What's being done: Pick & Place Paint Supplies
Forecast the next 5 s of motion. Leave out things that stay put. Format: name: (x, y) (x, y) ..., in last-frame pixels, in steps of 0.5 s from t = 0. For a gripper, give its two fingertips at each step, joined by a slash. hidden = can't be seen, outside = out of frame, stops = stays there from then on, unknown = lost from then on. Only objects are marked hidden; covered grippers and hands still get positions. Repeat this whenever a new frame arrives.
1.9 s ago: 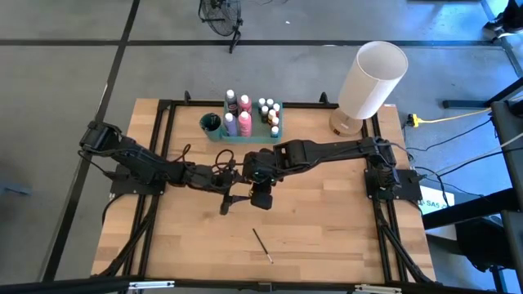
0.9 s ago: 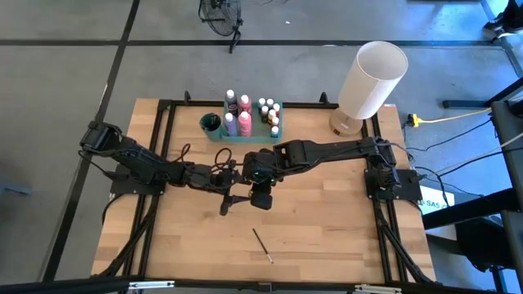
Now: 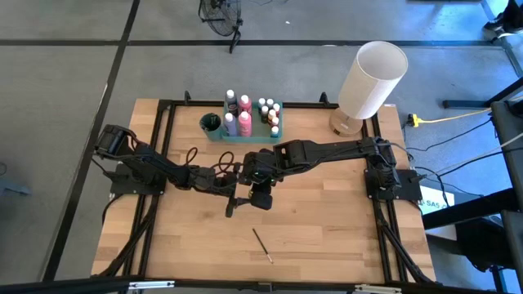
small yellow paint bottle: hidden hidden hidden (255, 190) (253, 191) (248, 191) (244, 192) (241, 194) (237, 195) stops
robot's left gripper: (260, 187)/(258, 200) (259, 190)/(258, 198) (259, 191)/(258, 197) (259, 191)/(258, 197) (257, 193)/(256, 199) (253, 192)/(252, 199) (251, 192)/(250, 199) (246, 195)/(244, 203) stops
robot's right gripper: (252, 190)/(253, 183) (252, 190)/(253, 183) (249, 191)/(251, 180) (252, 188)/(255, 172) (285, 208)/(294, 194) (270, 224)/(279, 210) (260, 220)/(268, 205) (248, 207)/(256, 192) (236, 206)/(243, 190) (236, 204)/(240, 193) (237, 203)/(240, 194)

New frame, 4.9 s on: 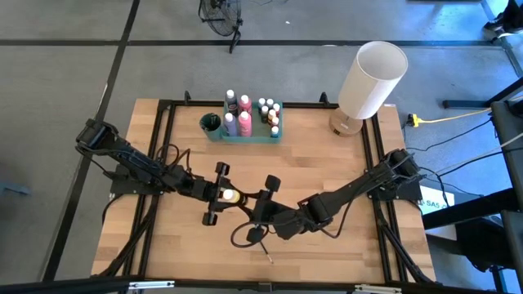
robot's left gripper: (244, 195)/(242, 204) (239, 192)/(236, 204) (227, 186)/(223, 198) (231, 179)/(228, 191) (231, 176)/(228, 188) (225, 194)/(215, 207) (229, 180)/(222, 195) (234, 183)/(226, 198) (239, 187)/(230, 201) stops

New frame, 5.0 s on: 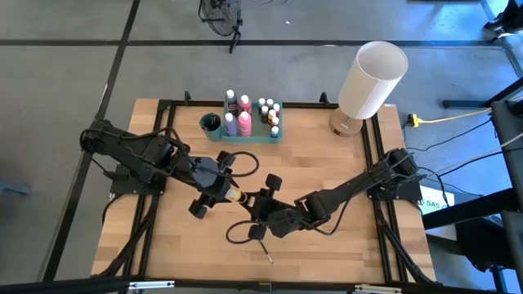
small yellow paint bottle: (238, 196) (238, 195) (237, 191) (239, 175) (248, 131) (256, 128) hidden hidden hidden hidden hidden
robot's left gripper: (239, 188)/(232, 200) (237, 189)/(233, 196) (237, 188)/(233, 195) (236, 170)/(234, 178) (245, 126)/(246, 133) (253, 122)/(254, 128) (250, 119)/(251, 124) (254, 119)/(255, 124) (254, 123)/(254, 128) stops
robot's right gripper: (241, 202)/(244, 194) (241, 202)/(244, 193) (241, 204)/(245, 192) (266, 209)/(273, 195) (271, 215)/(277, 201) (276, 214)/(282, 200) (284, 214)/(292, 200) stops

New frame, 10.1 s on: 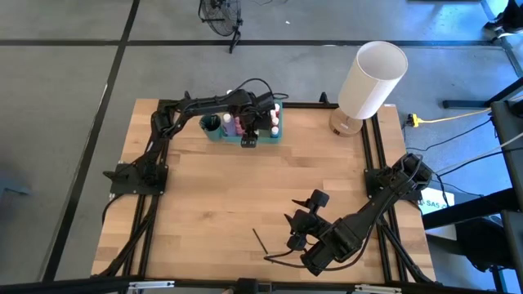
robot's left gripper: (254, 131)/(253, 140) (254, 129)/(253, 139) (257, 127)/(256, 137) (257, 121)/(255, 132) (252, 131)/(254, 142) (254, 162)/(255, 173) (245, 206)/(240, 219) (264, 243)/(255, 254) (274, 252)/(264, 261) (275, 245)/(265, 254) (274, 249)/(265, 259)
robot's right gripper: (286, 214)/(293, 200) (286, 214)/(293, 200) (286, 214)/(293, 200) (286, 214)/(293, 201) (286, 215)/(293, 201) (288, 235)/(292, 220) (296, 243)/(302, 229) (305, 238)/(312, 225) (311, 226)/(318, 213) (319, 219)/(328, 206) (322, 224)/(331, 210)

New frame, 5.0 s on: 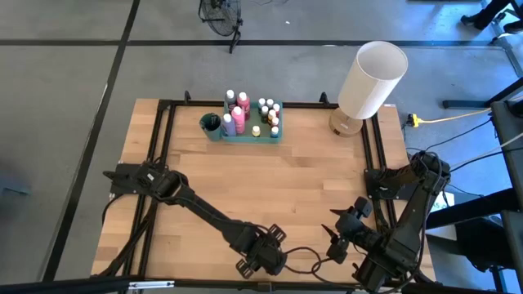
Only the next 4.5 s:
robot's left gripper: (274, 249)/(265, 259) (264, 243)/(257, 255) (241, 232)/(236, 246) (229, 243)/(224, 258) (227, 244)/(225, 260) (232, 237)/(231, 252) (228, 242)/(228, 258) (223, 247)/(224, 264) stops
robot's right gripper: (322, 224)/(331, 210) (329, 239)/(337, 225) (306, 287)/(305, 268) (274, 259)/(279, 246) (272, 262)/(277, 249) (272, 258)/(277, 246) (273, 266)/(277, 254) (271, 270)/(275, 258) (271, 262)/(276, 252) (268, 266)/(272, 257)

